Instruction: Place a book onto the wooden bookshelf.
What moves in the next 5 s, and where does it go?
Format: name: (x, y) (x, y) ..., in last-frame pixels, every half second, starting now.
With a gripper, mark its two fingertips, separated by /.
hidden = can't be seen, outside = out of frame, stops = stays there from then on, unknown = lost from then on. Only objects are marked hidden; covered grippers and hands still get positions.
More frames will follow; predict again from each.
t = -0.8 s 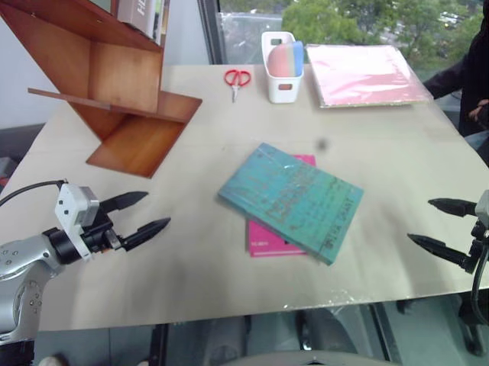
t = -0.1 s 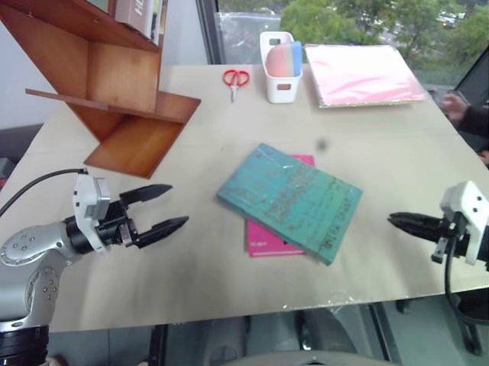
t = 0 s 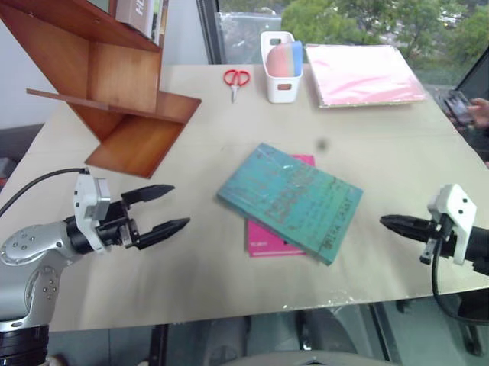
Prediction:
teal hardcover book: (291, 199) (291, 199) (269, 194) (269, 193) (270, 192) (267, 191) (265, 178) (275, 117) (212, 83) (143, 71) (125, 68)
left gripper: (175, 187)/(191, 219) (189, 189)/(202, 224) (193, 196)/(206, 228) (217, 192)/(223, 217) (242, 188)/(240, 206) (248, 190)/(245, 204) (246, 180)/(244, 192) (251, 113)/(250, 131) (182, 70)/(180, 90) (112, 55)/(109, 74) (94, 53)/(91, 73)
right gripper: (380, 217)/(380, 221) (347, 227)/(346, 231) (307, 237)/(306, 241) (317, 225)/(311, 251) (327, 213)/(315, 262) (327, 209)/(313, 262) (325, 202)/(311, 254) (320, 169)/(305, 217) (317, 148)/(302, 193) (313, 136)/(297, 182) (309, 132)/(293, 178)

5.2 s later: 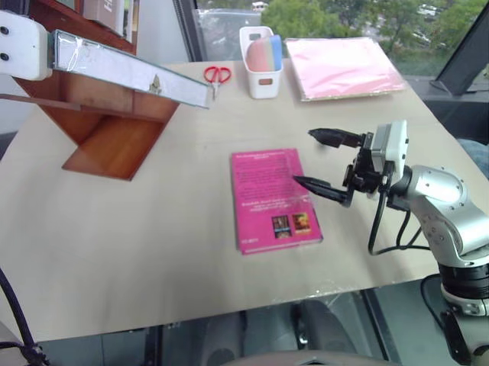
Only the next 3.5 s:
teal hardcover book: (124, 69) (112, 71) (92, 75) (93, 85) (99, 86) (93, 94) (91, 91) (92, 87)
left gripper: (92, 53)/(89, 73) (76, 55)/(73, 75) (57, 61)/(55, 81) (61, 76)/(60, 100) (65, 82)/(66, 119) (66, 79)/(74, 124) (67, 63)/(105, 103) (209, 108)/(234, 150)
right gripper: (308, 132)/(292, 177) (301, 130)/(287, 175) (295, 130)/(281, 175) (292, 128)/(278, 173) (289, 130)/(274, 175) (287, 129)/(273, 174) (288, 131)/(275, 175) (309, 144)/(296, 186)

